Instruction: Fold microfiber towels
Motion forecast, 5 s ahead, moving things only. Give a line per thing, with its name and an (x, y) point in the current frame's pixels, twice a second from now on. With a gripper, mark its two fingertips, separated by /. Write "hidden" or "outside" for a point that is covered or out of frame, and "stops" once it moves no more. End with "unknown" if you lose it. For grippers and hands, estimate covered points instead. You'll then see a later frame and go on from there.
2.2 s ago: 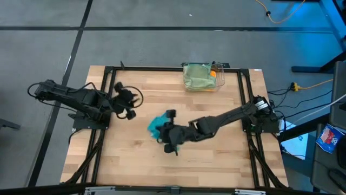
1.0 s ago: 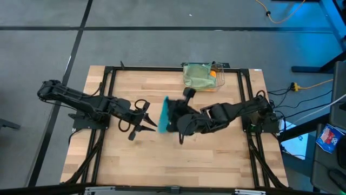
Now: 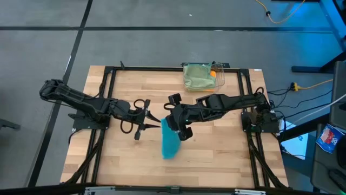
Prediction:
teal microfiber towel: (170, 139) (167, 132) (164, 123) (162, 117) (162, 115) (163, 114) (163, 112) (164, 114) (162, 114) (159, 105) (155, 102)
robot's left gripper: (161, 123)/(160, 127) (164, 126)/(163, 130) (166, 124)/(166, 127) (165, 117)/(165, 121) (160, 113)/(161, 117) (154, 110)/(155, 113) (151, 114)/(152, 117) (151, 114)/(151, 117) (147, 110)/(147, 110) (140, 91)/(140, 91) (136, 90)/(136, 90)
robot's right gripper: (167, 119)/(167, 119) (166, 117)/(166, 117) (163, 106)/(163, 106) (163, 102)/(163, 102) (163, 99)/(163, 99) (164, 99)/(164, 99) (165, 97)/(165, 97) (166, 99)/(166, 99) (173, 100)/(173, 100) (176, 96)/(176, 96) (175, 101)/(175, 101)

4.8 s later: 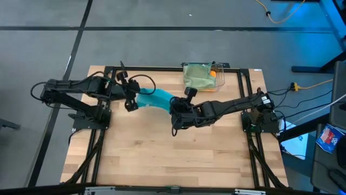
teal microfiber towel: (156, 100) (154, 104) (152, 108) stops
robot's left gripper: (139, 89)/(139, 89) (136, 95)/(136, 95) stops
robot's right gripper: (176, 98)/(176, 98) (173, 105)/(173, 105) (173, 108)/(173, 107) (165, 114)/(167, 109) (156, 127)/(157, 120) (152, 121)/(153, 114) (152, 122)/(154, 115) (152, 119)/(153, 113) (153, 115)/(154, 112) stops

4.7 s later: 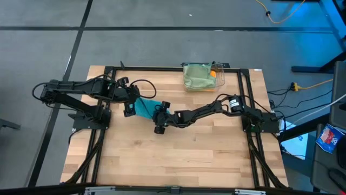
teal microfiber towel: (150, 109) (150, 109) (150, 109) (150, 109) (161, 103) (164, 93) (159, 92) (157, 113) (156, 124) stops
robot's left gripper: (136, 97)/(136, 97) (136, 97)/(136, 97) (136, 97)/(136, 97) (137, 97)/(137, 97) (138, 96)/(138, 96) (143, 84)/(143, 84) (138, 85)/(138, 85) (136, 113)/(136, 113) (138, 136)/(138, 136) (135, 138)/(135, 138) (133, 125)/(133, 125)
robot's right gripper: (152, 117)/(154, 111) (152, 115)/(154, 110) (152, 114)/(153, 112) (160, 106)/(160, 106) (177, 90)/(177, 90) (184, 76)/(184, 76) (178, 81)/(178, 81) (176, 113)/(176, 113) (176, 134)/(176, 134) (170, 134)/(170, 134) (170, 121)/(170, 121)

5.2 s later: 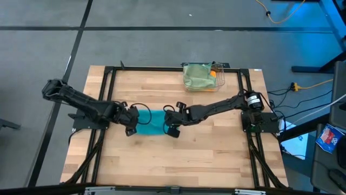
robot's left gripper: (134, 120)/(134, 120) (134, 114)/(134, 114) (133, 112)/(134, 112) (133, 109)/(134, 112) (136, 115)/(136, 118) (135, 115)/(136, 118) (136, 113)/(137, 116) stops
robot's right gripper: (170, 119)/(170, 119) (172, 112)/(172, 112) (173, 111)/(174, 110) (174, 113)/(175, 108) (187, 101)/(189, 98) (175, 111)/(177, 109) (177, 106)/(180, 105) (174, 109)/(177, 108) (172, 108)/(175, 107) stops

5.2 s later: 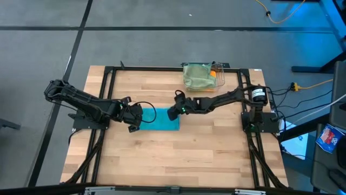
teal microfiber towel: (156, 119) (157, 119) (158, 119) (158, 119) (158, 119) (158, 119) (156, 131) (152, 133) (151, 132) (151, 132) (148, 127)
robot's left gripper: (137, 112)/(138, 115) (137, 112)/(138, 115) (137, 112)/(138, 115) (149, 119)/(150, 121) (171, 118)/(172, 120) (178, 126)/(178, 128) (169, 147)/(169, 150) (152, 153)/(152, 156) (154, 149)/(154, 151) stops
robot's right gripper: (171, 108)/(171, 108) (178, 107)/(178, 107) (179, 108)/(182, 106) (180, 104)/(183, 101) (190, 98)/(193, 95) (192, 100)/(195, 96) (194, 104)/(197, 100) (193, 117)/(195, 113) (173, 149)/(172, 145) (167, 162)/(165, 158) (163, 154)/(161, 150)

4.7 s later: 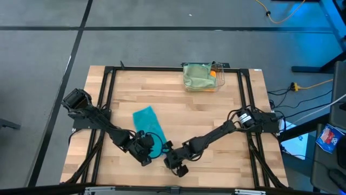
teal microfiber towel: (151, 132) (146, 124) (146, 123) (146, 122) (145, 122) (145, 121) (145, 122) (151, 127) (162, 136) (165, 139) (163, 136)
robot's left gripper: (152, 148)/(153, 151) (152, 149)/(152, 151) (150, 151)/(150, 154) (151, 150)/(151, 152) (151, 150)/(152, 152) (151, 150)/(151, 152) (151, 149)/(151, 152) (146, 161)/(147, 163) (142, 171)/(142, 173) (141, 169)/(141, 171) (141, 167)/(141, 169)
robot's right gripper: (167, 164)/(165, 160) (161, 147)/(160, 142) (159, 135)/(159, 131) (165, 142)/(164, 138) (164, 139)/(163, 135) (162, 136)/(162, 132) (162, 135)/(162, 135) (165, 136)/(165, 136) (178, 148)/(178, 148) (168, 133)/(168, 133) (164, 127)/(164, 126)

